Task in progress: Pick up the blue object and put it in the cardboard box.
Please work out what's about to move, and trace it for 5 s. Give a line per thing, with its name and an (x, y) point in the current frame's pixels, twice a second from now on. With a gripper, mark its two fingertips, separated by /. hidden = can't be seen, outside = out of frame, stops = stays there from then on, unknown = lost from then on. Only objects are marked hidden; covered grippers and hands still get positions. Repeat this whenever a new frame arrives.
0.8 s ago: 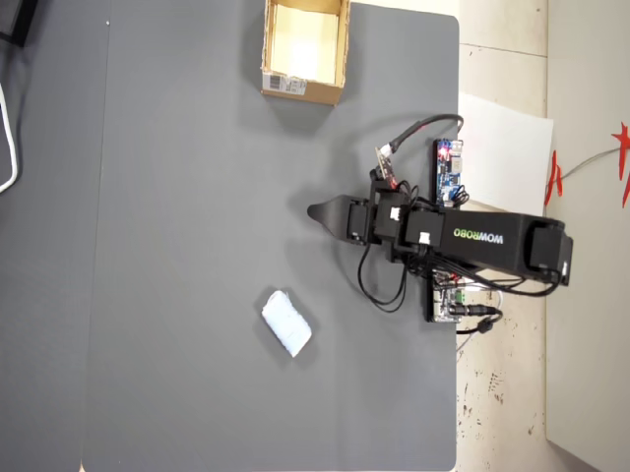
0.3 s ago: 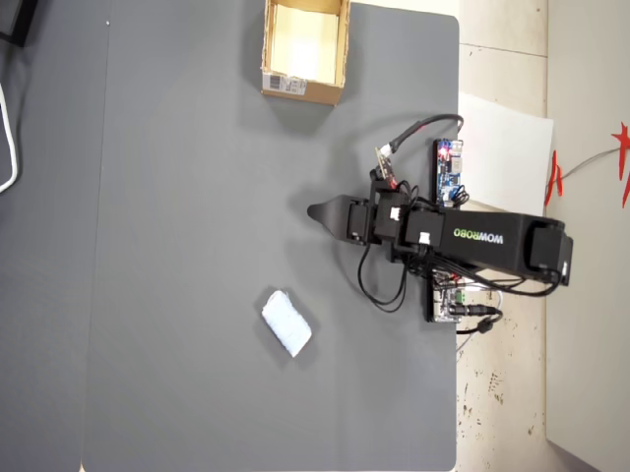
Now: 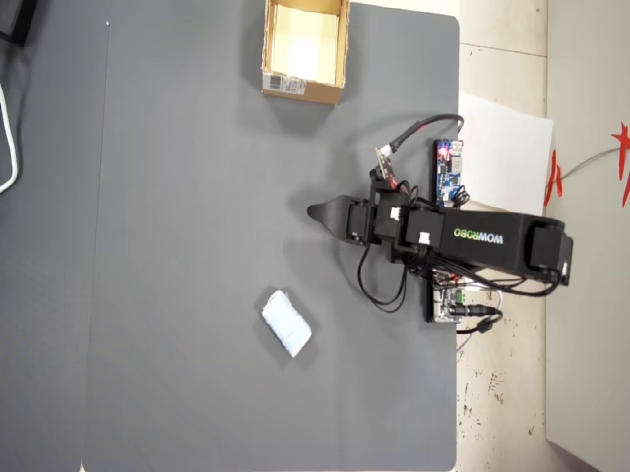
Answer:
light blue sponge: (286, 323) (286, 323) (286, 323) (286, 323) (286, 323) (286, 323) (286, 323) (286, 323) (286, 305) (289, 251) (296, 179)
black robot gripper: (308, 210)/(313, 212) (308, 210)/(313, 212) (309, 233)/(314, 234) (309, 256)/(314, 255) (310, 278)/(315, 276) (317, 306)/(322, 302) (288, 335)/(307, 315) (277, 337)/(297, 317) (276, 318)/(294, 303) (277, 255)/(293, 251) (285, 174)/(298, 183)

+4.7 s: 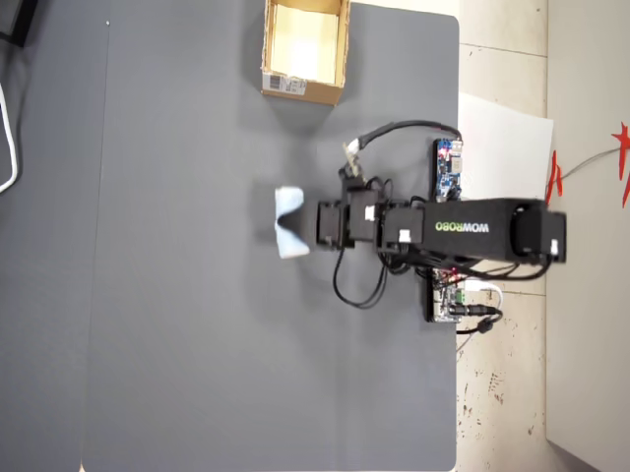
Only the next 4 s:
light blue sponge: (291, 222) (299, 151) (307, 79) (308, 37) (301, 37) stops
black robot gripper: (278, 221)/(292, 223) (289, 143)/(302, 157) (301, 64)/(311, 90) (302, 36)/(311, 67) (287, 83)/(298, 111) (285, 152)/(294, 169) (299, 235)/(304, 236) (304, 238)/(309, 238) (305, 238)/(310, 238)

